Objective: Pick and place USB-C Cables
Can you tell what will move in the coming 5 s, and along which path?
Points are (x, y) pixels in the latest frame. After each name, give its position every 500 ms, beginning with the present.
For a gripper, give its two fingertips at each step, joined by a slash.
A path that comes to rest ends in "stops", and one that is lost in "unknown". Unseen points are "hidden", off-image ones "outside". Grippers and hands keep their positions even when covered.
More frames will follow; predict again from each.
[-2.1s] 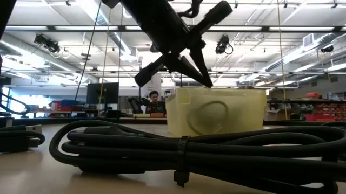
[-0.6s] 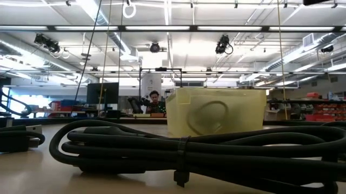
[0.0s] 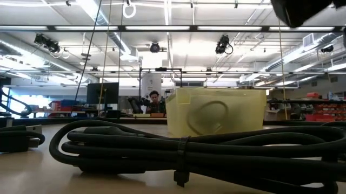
black bundled USB cable: (339, 128) (339, 128) (339, 128) hidden (257, 22) (235, 85) (217, 87) (222, 94) (216, 93) (211, 93) (211, 93)
robot's left gripper: outside outside outside outside outside outside outside outside outside outside (115, 2)/outside
robot's right gripper: outside outside outside outside (228, 25)/(229, 26) (220, 89)/(222, 90) (204, 86)/(206, 87) (216, 90)/(218, 91) (207, 85)/(214, 89) (189, 39)/(195, 48) outside

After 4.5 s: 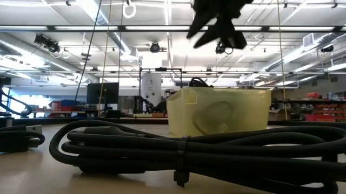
black bundled USB cable: (211, 93) (211, 93) (211, 93) (211, 93) (211, 93) (211, 93) (211, 93) (218, 92) (227, 91) (224, 83) (221, 75)
robot's left gripper: outside (115, 2)/outside (76, 47)/(79, 46) outside outside (95, 88)/(106, 85) (128, 21)/(133, 17) (122, 0)/outside stops
robot's right gripper: (189, 39)/(195, 48) outside outside outside outside (233, 24)/(233, 32) (222, 52)/(224, 60) (217, 88)/(220, 95) (209, 97)/(213, 104) (187, 86)/(187, 87) (210, 63)/(210, 63)

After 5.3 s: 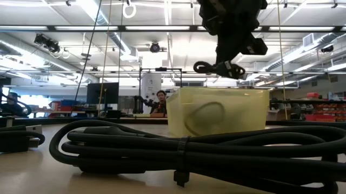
black bundled USB cable: (220, 70) (221, 81) (224, 105) (223, 108) stops
robot's left gripper: outside (122, 0)/outside outside outside (104, 8)/(108, 2) (52, 69)/(61, 63) (60, 73)/(70, 64) (12, 5)/outside outside (58, 24)/(62, 16) (6, 41)/(13, 23)
robot's right gripper: (219, 67)/(219, 67) (218, 75)/(218, 75) (217, 97)/(218, 98) (208, 87)/(219, 93) (186, 42)/(193, 52) (201, 4)/(203, 14) outside/(213, 10) (212, 1)/(213, 11) (211, 6)/(212, 15) stops

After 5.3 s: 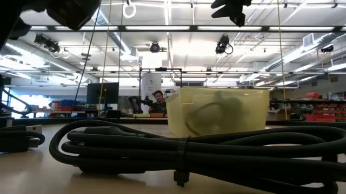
black bundled USB cable: (16, 138) (16, 138) (16, 139) (17, 140) (18, 140) (19, 140) (24, 140) stops
robot's left gripper: outside outside outside outside outside outside (46, 72)/(55, 65) outside/(2, 75) outside outside outside

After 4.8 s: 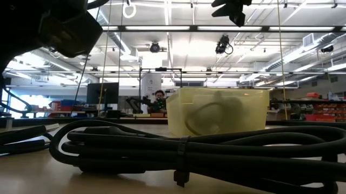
black bundled USB cable: (24, 140) (26, 140) (28, 140) (51, 116) (146, 46) (202, 59) (217, 80) (219, 92) (221, 101) stops
robot's left gripper: outside outside outside outside (159, 45)/(161, 45) (207, 51)/(209, 51) (221, 83)/(224, 83) (212, 88)/(214, 87) (216, 87)/(229, 82) (211, 34)/(223, 28) outside
robot's right gripper: (212, 6)/(212, 15) (212, 6)/(212, 15) (212, 5)/(212, 14) (212, 5)/(212, 14) (214, 4)/(214, 13) outside outside outside outside outside outside

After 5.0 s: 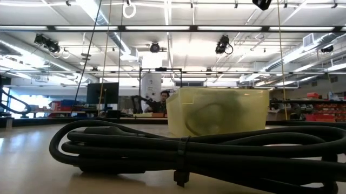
robot's left gripper: outside outside outside outside outside outside outside (119, 36)/(110, 19) (101, 82)/(79, 73) (120, 46)/(91, 31) (119, 132)/(89, 134)
robot's right gripper: outside outside outside outside/(281, 39) (317, 35)/(303, 73) outside outside outside outside outside outside

